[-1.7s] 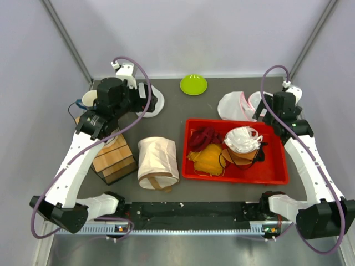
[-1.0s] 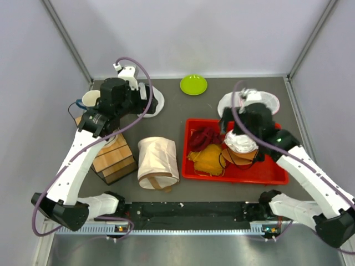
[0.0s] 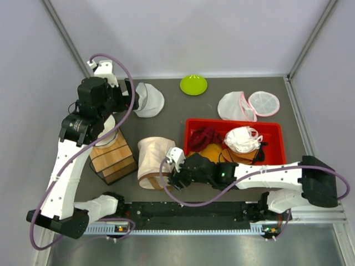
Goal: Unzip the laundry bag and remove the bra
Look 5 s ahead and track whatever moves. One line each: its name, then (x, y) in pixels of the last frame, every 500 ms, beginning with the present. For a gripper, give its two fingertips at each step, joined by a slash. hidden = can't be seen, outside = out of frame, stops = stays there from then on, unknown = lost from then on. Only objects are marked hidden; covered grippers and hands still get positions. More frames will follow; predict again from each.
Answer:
beige laundry bag with brown trim: (157, 163) (163, 129) (173, 105) (179, 100) (180, 101) (180, 102) (181, 102) (183, 97) (186, 93) stops
robot's left gripper: (115, 96)/(138, 95) (117, 97)/(139, 97) (131, 100)/(151, 100) (150, 107)/(166, 102) (166, 97)/(166, 97) (169, 98)/(169, 98) (169, 98)/(169, 98) (155, 95)/(171, 91) (170, 108)/(179, 109) (172, 103)/(180, 103) (173, 98)/(180, 99)
robot's right gripper: (168, 181)/(174, 169) (174, 150)/(174, 150) (183, 99)/(183, 99) (187, 92)/(187, 92) (192, 97)/(192, 97) (197, 102)/(206, 110) (188, 106)/(192, 111) (187, 102)/(187, 102) (188, 93)/(188, 93) stops

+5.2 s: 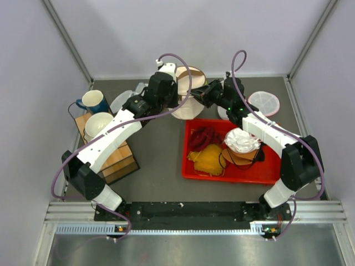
robot's left gripper: (175, 97)/(178, 97) (172, 96)/(172, 96) (170, 102)/(181, 104) (175, 100)/(183, 102) (177, 98)/(183, 99) (180, 99)/(180, 99) (169, 93)/(169, 93) (160, 93)/(160, 93) (165, 107)/(178, 109) (170, 100)/(179, 102) (170, 97)/(179, 100)

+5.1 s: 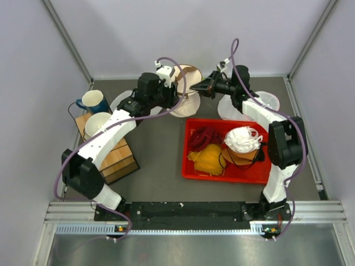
beige laundry bag with brown trim: (185, 91) (184, 89) (183, 91) (178, 90) (168, 108) (168, 109) (169, 107) (173, 103) (171, 105) stops
robot's left gripper: (171, 97)/(179, 100) (174, 95)/(177, 96) (170, 96)/(170, 96) (167, 99)/(167, 99) (172, 110)/(172, 110) (173, 111)/(173, 111) (172, 112)/(172, 112) (165, 108)/(165, 108) (166, 112)/(166, 112) (169, 115)/(169, 115) (170, 114)/(170, 114)
robot's right gripper: (191, 88)/(191, 88) (190, 87)/(190, 87) (190, 89)/(190, 89) (189, 89)/(189, 90) (200, 103)/(205, 110) (182, 101)/(185, 110) (177, 105)/(178, 105) (187, 94)/(187, 95) (197, 94)/(204, 104) (180, 102)/(187, 112) (178, 100)/(181, 105)

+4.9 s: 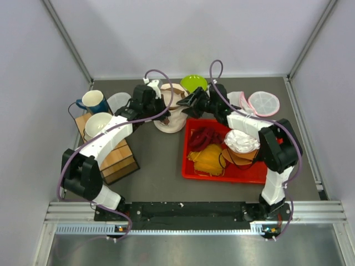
beige laundry bag with brown trim: (171, 108) (172, 103) (167, 109) (168, 113) (169, 113) (170, 111) (166, 101) (165, 108) (166, 112) stops
robot's left gripper: (170, 114)/(170, 114) (168, 113)/(168, 113) (163, 106)/(163, 106) (168, 117)/(168, 117) (170, 120)/(170, 120) (171, 118)/(171, 118) (155, 108)/(155, 108) (159, 113)/(159, 113) (164, 119)/(164, 119) stops
robot's right gripper: (177, 103)/(182, 110) (181, 95)/(181, 95) (184, 85)/(187, 89) (192, 101)/(199, 112) (173, 103)/(178, 112) (175, 105)/(175, 105) (177, 92)/(177, 92) (187, 90)/(195, 98) (177, 99)/(185, 109) (173, 104)/(182, 114) (172, 106)/(172, 107)

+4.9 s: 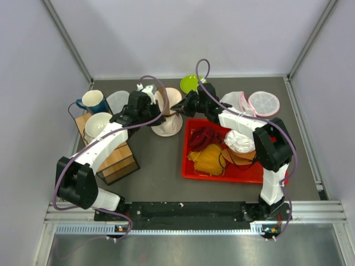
beige laundry bag with brown trim: (167, 112) (165, 103) (165, 102) (165, 108) (164, 114) (164, 114) (164, 114) (165, 113) (167, 114) (164, 116) (163, 118)
robot's left gripper: (166, 120)/(166, 120) (160, 110)/(160, 110) (156, 112)/(156, 112) (157, 114)/(157, 114) (158, 118)/(158, 118) (159, 118)/(159, 118) (160, 118)/(160, 118) (157, 118)/(163, 118) (143, 108)/(162, 109) (144, 95)/(163, 91) (153, 96)/(171, 90)
robot's right gripper: (172, 109)/(173, 109) (169, 94)/(169, 94) (174, 99)/(174, 99) (176, 102)/(176, 102) (186, 92)/(193, 95) (178, 94)/(182, 96) (177, 93)/(182, 96) (178, 96)/(178, 96) (176, 92)/(176, 92) (172, 98)/(172, 98) (170, 98)/(170, 98)

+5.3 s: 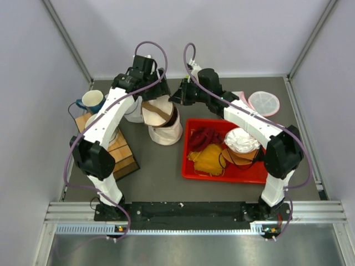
dark red bra: (167, 122) (164, 123) (163, 122) (162, 121) (162, 121) (162, 120) (163, 119) (172, 94) (198, 98) (249, 116) (231, 144)
robot's left gripper: (155, 97)/(169, 93) (168, 95)/(168, 95) (157, 92)/(157, 92) (155, 96)/(155, 96) (153, 95)/(153, 95) (152, 95)/(152, 95) (152, 96)/(152, 96) (152, 99)/(152, 99) stops
robot's right gripper: (169, 100)/(169, 100) (170, 102)/(170, 102) (171, 93)/(186, 91) (179, 95)/(183, 95) (163, 107)/(169, 106) (161, 116)/(170, 114) (166, 114)/(166, 114) (174, 76)/(174, 76) (214, 74)/(214, 74) (249, 94)/(249, 94) (227, 130)/(246, 129)

